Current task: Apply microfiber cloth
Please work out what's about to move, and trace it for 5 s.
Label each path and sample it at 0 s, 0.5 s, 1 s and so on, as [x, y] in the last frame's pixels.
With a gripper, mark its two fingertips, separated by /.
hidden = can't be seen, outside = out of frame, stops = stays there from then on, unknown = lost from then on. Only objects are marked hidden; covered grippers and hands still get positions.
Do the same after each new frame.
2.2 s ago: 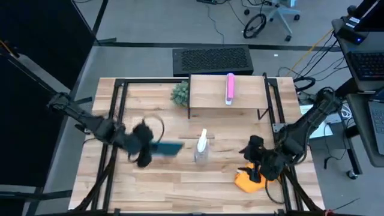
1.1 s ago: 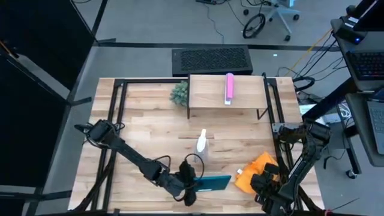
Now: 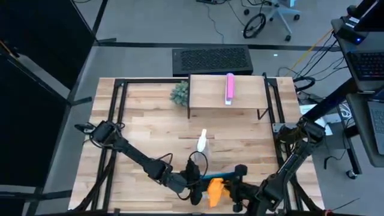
teal-cased smartphone: [218, 179] [216, 193] [211, 193] [215, 184] [215, 183] [216, 183] [216, 182] [217, 181] [217, 182] stops
orange microfiber cloth: [220, 191] [242, 181] [235, 183] [244, 178] [241, 190] [226, 193] [217, 191] [216, 188] [214, 191] [222, 192] [239, 190]
left gripper: [209, 179]/[209, 184] [206, 191]/[205, 195] [202, 193]/[202, 197] [205, 184]/[206, 188] [205, 184]/[206, 188] [206, 183]/[207, 187] [207, 182]/[208, 187] [208, 181]/[209, 185] [208, 182]/[209, 186] stops
right gripper: [223, 185]/[222, 188] [245, 181]/[244, 184] [235, 186]/[235, 189] [248, 178]/[247, 181] [246, 191]/[245, 194] [231, 190]/[230, 193] [220, 186]/[219, 189] [217, 184]/[215, 187] [212, 184]/[211, 187] [223, 185]/[222, 188] [245, 184]/[244, 187]

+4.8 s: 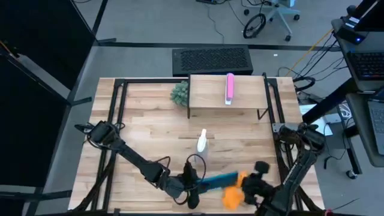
teal-cased smartphone: [218, 182] [217, 187] [217, 187] [217, 189] [217, 190] [226, 186] [230, 168] [230, 151] stops
orange microfiber cloth: [235, 191] [245, 188] [247, 188] [251, 179] stops
left gripper: [208, 183]/[209, 187] [208, 187]/[208, 191] [207, 187]/[208, 191] [207, 187]/[207, 191] [208, 188]/[208, 193] [203, 189]/[202, 196] [198, 191]/[197, 201] stops
right gripper: [240, 185]/[239, 188] [252, 183]/[251, 186] [257, 180]/[251, 195] [239, 188]/[239, 206] [230, 189]/[229, 197] [235, 185]/[234, 189] [239, 169]/[238, 173] [239, 154]/[238, 159] [239, 151]/[239, 155] stops

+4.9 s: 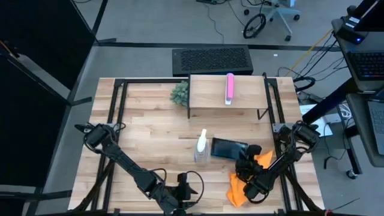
left gripper: [199, 193]/[198, 203] [199, 194]/[198, 203] [199, 194]/[198, 203] [199, 194]/[198, 203] [199, 194]/[198, 203] [188, 176]/[187, 186] [179, 159]/[179, 165] [172, 138]/[171, 140] [166, 119]/[166, 121] [162, 123]/[162, 124] [157, 126]/[157, 127]
right gripper: [240, 151]/[238, 158] [242, 151]/[238, 157] [239, 156]/[235, 163] [236, 161]/[233, 168] [233, 166]/[230, 173] [230, 161]/[228, 169] [222, 152]/[222, 160] [223, 138]/[222, 144] [231, 123]/[231, 125] [234, 123]/[234, 125] [235, 125]/[235, 127]

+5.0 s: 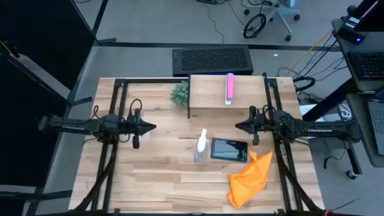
left gripper: [157, 126]/[157, 127] [154, 129]/[154, 130] [152, 132]/[152, 133] stops

